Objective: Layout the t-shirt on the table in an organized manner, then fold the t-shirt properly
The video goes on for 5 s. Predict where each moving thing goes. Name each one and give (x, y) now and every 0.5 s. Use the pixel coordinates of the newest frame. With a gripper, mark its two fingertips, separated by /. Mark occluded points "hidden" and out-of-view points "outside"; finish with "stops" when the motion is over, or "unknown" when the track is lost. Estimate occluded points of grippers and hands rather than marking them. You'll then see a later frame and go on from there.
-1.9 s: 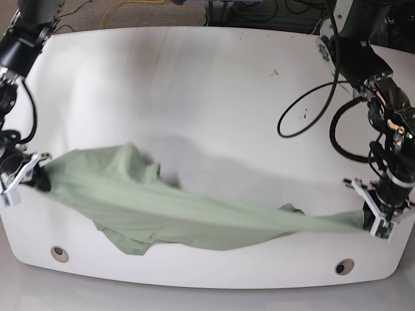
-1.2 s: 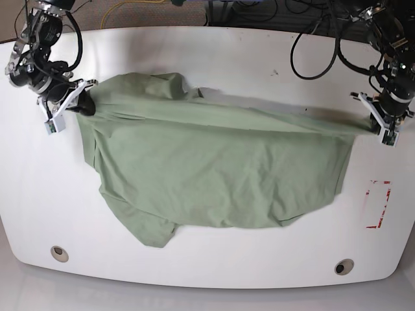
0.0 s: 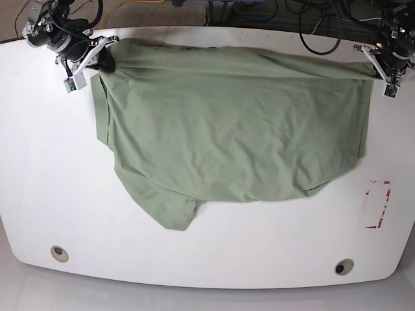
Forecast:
green t-shirt: (225, 124) (225, 135) (235, 172) (232, 214) (229, 256) (225, 256) (221, 245) (217, 226) (216, 177) (223, 144) (225, 132)
robot's left gripper: (381, 82)/(381, 82) (389, 127)/(388, 127) (400, 218)/(399, 218) (398, 285)/(397, 285) outside outside outside (376, 261)/(375, 260) (381, 166)/(380, 165) (383, 98)/(382, 98) (377, 77)/(376, 77)
robot's right gripper: (111, 71)/(110, 71) (105, 97)/(104, 97) (77, 165)/(76, 165) (56, 227)/(56, 227) (45, 294)/(45, 294) outside (19, 300)/(18, 300) (51, 199)/(50, 199) (86, 135)/(86, 135) (103, 98)/(102, 98) (110, 80)/(110, 80)

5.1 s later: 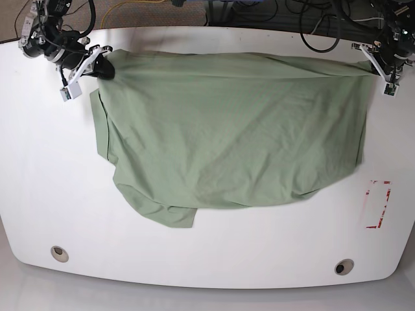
green t-shirt: (225, 131) (224, 133) (224, 135) (222, 138) (222, 141) (227, 159) (240, 207) (239, 266) (237, 290) (215, 275) (202, 214)
robot's left gripper: (377, 75)/(376, 75) (377, 76)/(376, 76) (380, 113)/(379, 113) (369, 132)/(368, 132) (371, 134)/(370, 133) (391, 185)/(390, 185) (408, 268)/(407, 268) outside outside outside (387, 238)/(386, 238)
robot's right gripper: (110, 79)/(110, 79) (112, 73)/(111, 73) (111, 85)/(110, 85) (108, 96)/(108, 96) (108, 99)/(107, 99) (94, 150)/(94, 150) (74, 225)/(73, 225) outside outside (33, 280)/(33, 280) (66, 188)/(66, 189)

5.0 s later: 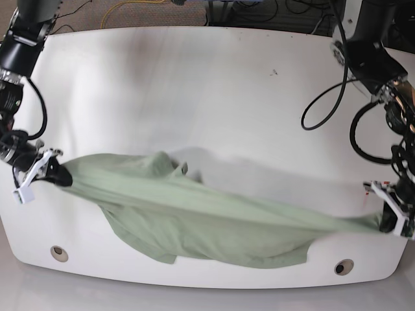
green t-shirt: (202, 214) (211, 176) (224, 155) (231, 138) (233, 135) (231, 141) (231, 145) stops
robot's left gripper: (387, 238)/(386, 238) (371, 152)/(370, 152) (384, 105)/(383, 104) (385, 81)/(384, 81) (386, 107)/(385, 107) (379, 128)/(378, 128) (377, 138)/(377, 138) (369, 141)/(368, 141) (368, 144)/(364, 143) (381, 153)/(360, 147) (397, 157)/(376, 152)
robot's right gripper: (66, 188)/(66, 189) (88, 138)/(87, 138) (104, 100)/(103, 100) (111, 77)/(111, 77) (111, 85)/(110, 86) (109, 97)/(108, 98) (106, 112)/(106, 112) (106, 118)/(104, 118) (113, 122)/(88, 124) (131, 87)/(106, 88) (147, 88)/(125, 87)

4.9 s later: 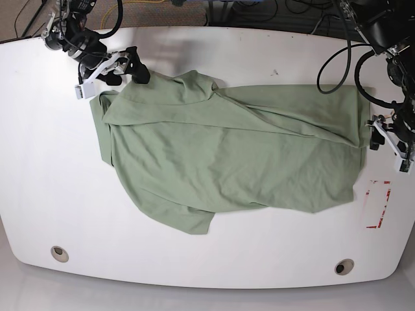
robot's left gripper: (396, 157)/(375, 152) (406, 156)/(385, 152) (405, 157)/(384, 153) (404, 154)/(383, 150) (403, 153)/(382, 149) (403, 149)/(382, 144) (402, 146)/(381, 141) (401, 150)/(380, 144) (399, 144)/(377, 138) (393, 140)/(371, 134) (387, 128)/(365, 122)
robot's right gripper: (145, 86)/(122, 87) (159, 87)/(137, 88) (167, 84)/(154, 84) (161, 89)/(161, 89) (164, 101)/(163, 102) (155, 133)/(155, 133) (149, 152)/(136, 155) (123, 134)/(102, 143) (119, 106)/(93, 118) (120, 112)/(101, 118) (114, 115)/(106, 117)

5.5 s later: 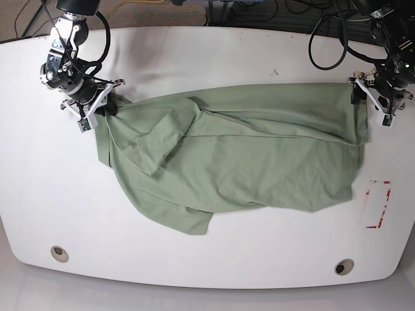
green t-shirt: (232, 151) (232, 151) (232, 146) (233, 128) (232, 119) (230, 111) (230, 108) stops
robot's left gripper: (375, 112)/(354, 107) (363, 111)/(343, 106) (355, 103)/(353, 102) (361, 75)/(358, 74) (367, 71)/(364, 69) (375, 79)/(357, 70) (380, 99)/(361, 90) (381, 103)/(363, 94) (381, 103)/(362, 94) (381, 108)/(363, 99) (382, 107)/(363, 98)
robot's right gripper: (113, 116)/(110, 116) (113, 115)/(110, 116) (112, 110)/(111, 110) (113, 80)/(112, 81) (108, 66)/(107, 67) (111, 73)/(88, 82) (118, 84)/(91, 95) (139, 85)/(114, 96) (160, 74)/(137, 86) (158, 94)/(135, 104) (158, 99)/(134, 108)

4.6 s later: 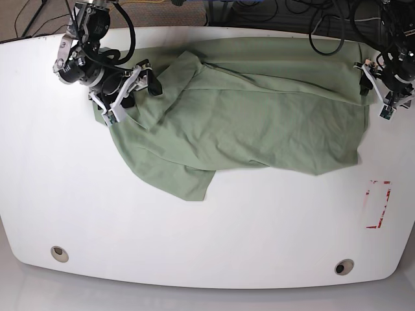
robot's left gripper: (381, 107)/(363, 98) (382, 107)/(363, 98) (382, 107)/(363, 98) (381, 107)/(363, 98) (381, 107)/(363, 98) (382, 107)/(363, 98) (382, 106)/(363, 97) (382, 107)/(363, 98) (390, 124)/(371, 116) (408, 162)/(388, 158) (411, 170)/(391, 167)
robot's right gripper: (158, 97)/(134, 106) (159, 99)/(135, 108) (164, 99)/(149, 106) (157, 104)/(156, 105) (161, 129)/(161, 129) (161, 132)/(161, 132) (158, 146)/(157, 146) (161, 150)/(147, 155) (142, 151)/(115, 160) (127, 172)/(100, 178) (131, 178)/(107, 179)

